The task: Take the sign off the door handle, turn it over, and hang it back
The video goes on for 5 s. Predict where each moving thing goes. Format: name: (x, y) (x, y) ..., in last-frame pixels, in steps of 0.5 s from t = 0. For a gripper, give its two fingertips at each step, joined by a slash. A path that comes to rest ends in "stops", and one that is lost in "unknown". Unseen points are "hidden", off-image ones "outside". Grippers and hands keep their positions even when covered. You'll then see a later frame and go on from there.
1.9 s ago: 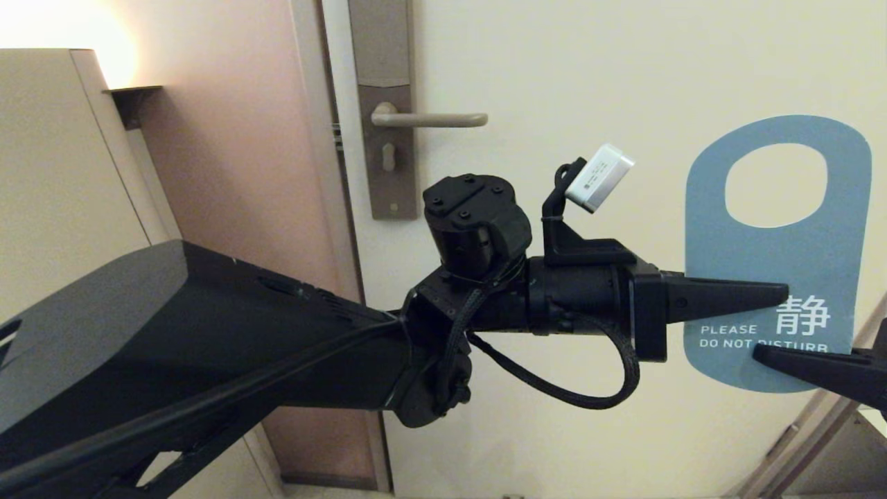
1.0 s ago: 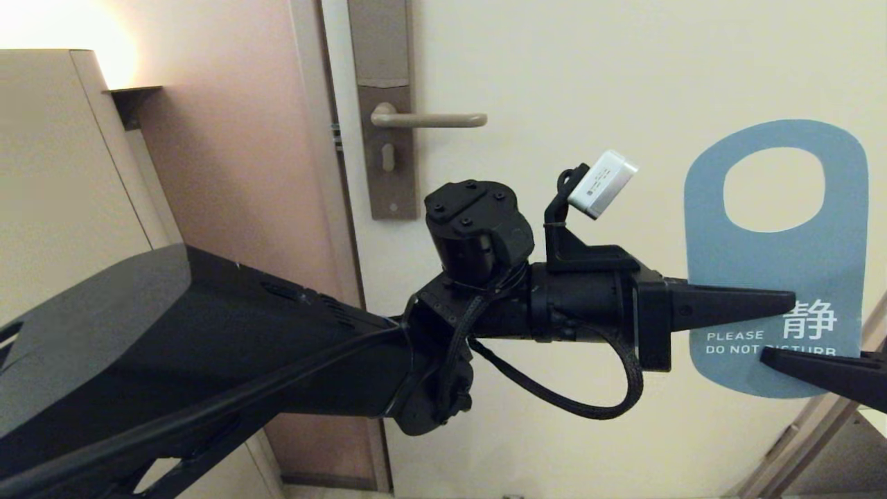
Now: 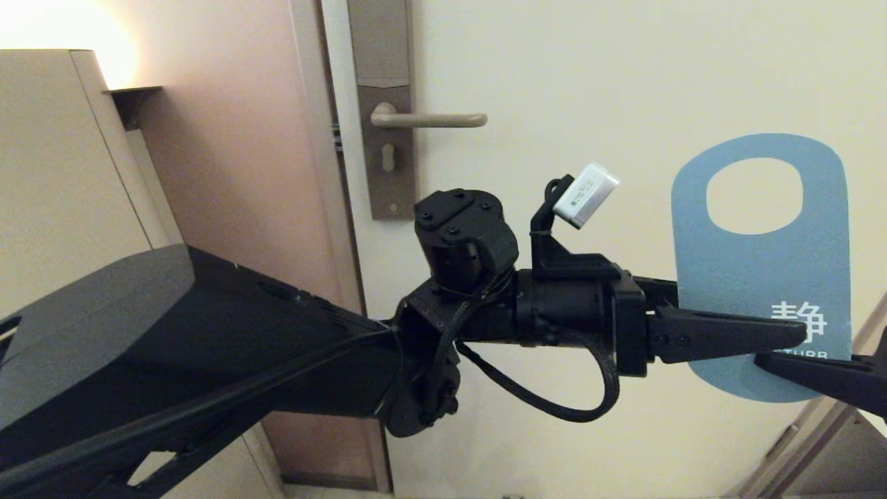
blue and white door hanger sign: (762, 268) (763, 268) (762, 272) (772, 276) (778, 276) (782, 281) (789, 284) (804, 290) (824, 305) (841, 310) (840, 277)
robot's left gripper: (723, 299)/(791, 337) (652, 294)/(713, 332) (546, 284)/(592, 342) (357, 291)/(408, 340) (175, 346)/(248, 372) (102, 420)/(193, 432) (51, 487)/(155, 494) outside outside stops
robot's right gripper: (756, 350)/(755, 349) (757, 350)/(756, 349) (757, 353)/(756, 352) (759, 358)/(759, 357) (761, 355)/(761, 353) (765, 359)/(765, 357) (769, 359)/(769, 358) (785, 362)/(785, 361) (803, 386)/(803, 385) (817, 393)/(817, 392) (812, 359)/(813, 358)

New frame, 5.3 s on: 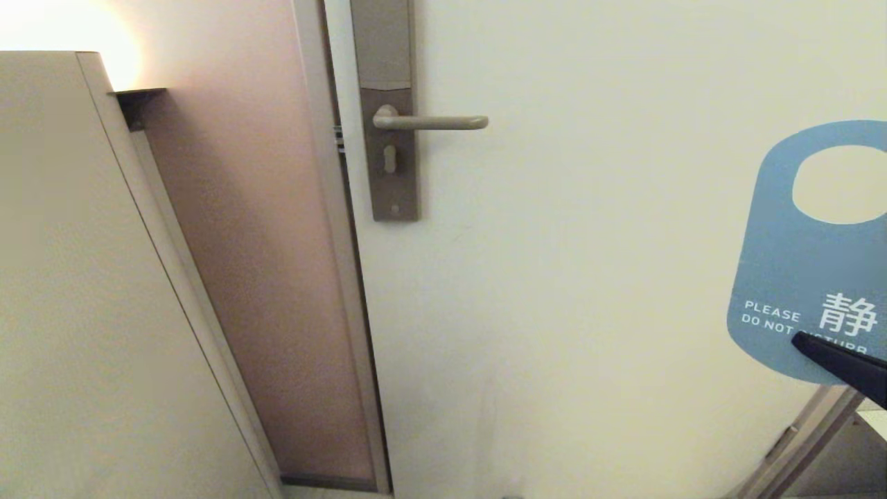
blue and white door hanger sign: (826, 254) (785, 244) (753, 208) (731, 160) (702, 126) (711, 139) (741, 130) (734, 130) (720, 132) (706, 133) (643, 134)
robot's right gripper: (795, 333)/(796, 332) (755, 318)/(756, 317) (725, 277)/(726, 276) (705, 230)/(706, 229) (669, 201)/(670, 200) (680, 214)/(681, 213) (704, 204)/(704, 203) (710, 207)/(711, 206) (698, 201)/(699, 200) (677, 204)/(678, 203) (618, 213)/(619, 213)

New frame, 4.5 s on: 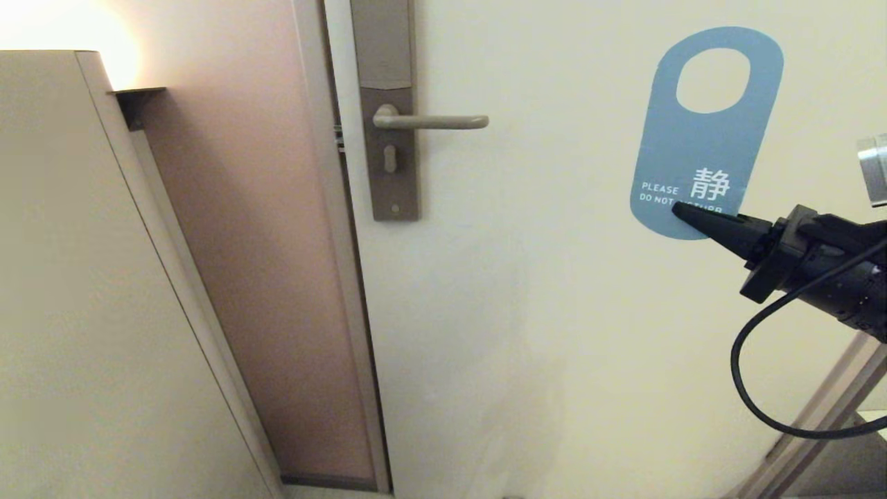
blue and white door hanger sign: (705, 133) (638, 134) (571, 136) (552, 136) (534, 137) (514, 141) (500, 148) (476, 153) (451, 163) (436, 170) (426, 172)
robot's right gripper: (675, 205)/(676, 205) (613, 212)/(614, 212) (560, 196)/(561, 196) (547, 184)/(547, 184) (534, 180)/(534, 180) (511, 190)/(512, 189) (501, 195)/(502, 194) (478, 202)/(478, 201) (457, 209)/(457, 208) (433, 221)/(434, 220) (425, 230)/(438, 212)

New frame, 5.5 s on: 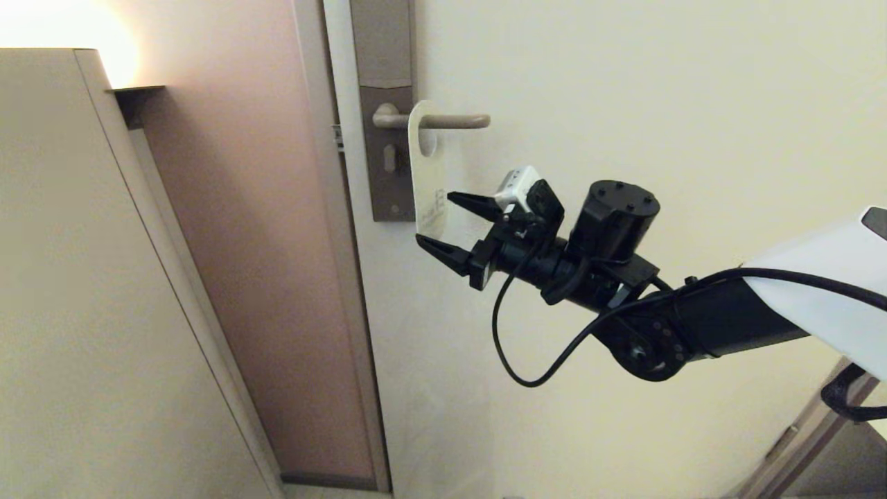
blue and white door hanger sign: (428, 171) (427, 173) (427, 173) (428, 173) (430, 173) (428, 173) (424, 173) (408, 171) (391, 169) stops
robot's right gripper: (417, 234)/(449, 194) (432, 221)/(472, 176) (460, 206)/(480, 185) (491, 195)/(491, 194) (470, 191)/(471, 190) (441, 191)/(442, 190) (424, 165)/(425, 164) (396, 164)/(398, 163) (380, 148)/(381, 147) (372, 169)/(373, 168) (380, 169)/(382, 169)

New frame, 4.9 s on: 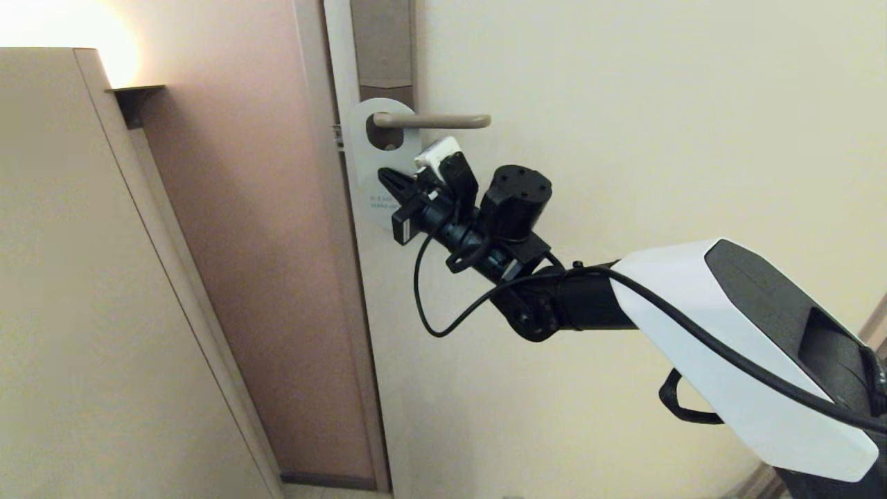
robot's right gripper: (381, 168)/(382, 167) (383, 183)/(384, 182) (449, 216)/(450, 216) (657, 200)/(658, 199) (843, 310)/(845, 309) (885, 464)/(886, 464) outside outside outside outside outside

